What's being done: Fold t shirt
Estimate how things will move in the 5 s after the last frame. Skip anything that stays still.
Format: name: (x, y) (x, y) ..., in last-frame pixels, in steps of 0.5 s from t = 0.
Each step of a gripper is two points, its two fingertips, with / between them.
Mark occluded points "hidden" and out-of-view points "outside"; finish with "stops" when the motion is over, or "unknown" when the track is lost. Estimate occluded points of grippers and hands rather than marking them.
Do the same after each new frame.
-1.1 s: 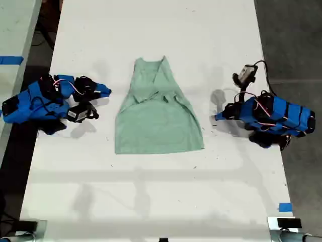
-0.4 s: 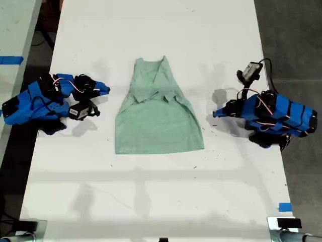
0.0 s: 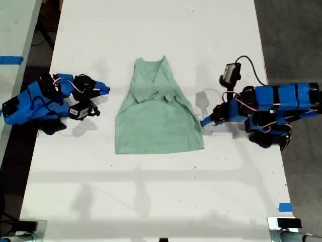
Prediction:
robot's left gripper: (109, 93)/(109, 93) (109, 93)/(109, 93) (109, 93)/(109, 93) (109, 93)/(109, 93) (109, 93)/(109, 93) (109, 93)/(109, 93) (109, 93)/(109, 93) (109, 93)/(109, 93) (110, 94)/(110, 94) (110, 94)/(110, 94) (111, 103)/(111, 103)
robot's right gripper: (216, 123)/(206, 123) (204, 131)/(198, 132) (203, 134)/(197, 134) (201, 130)/(200, 131) (166, 129)/(165, 130) (163, 132)/(155, 135) (191, 125)/(184, 127) (224, 130)/(222, 130) (217, 128)/(216, 128) stops

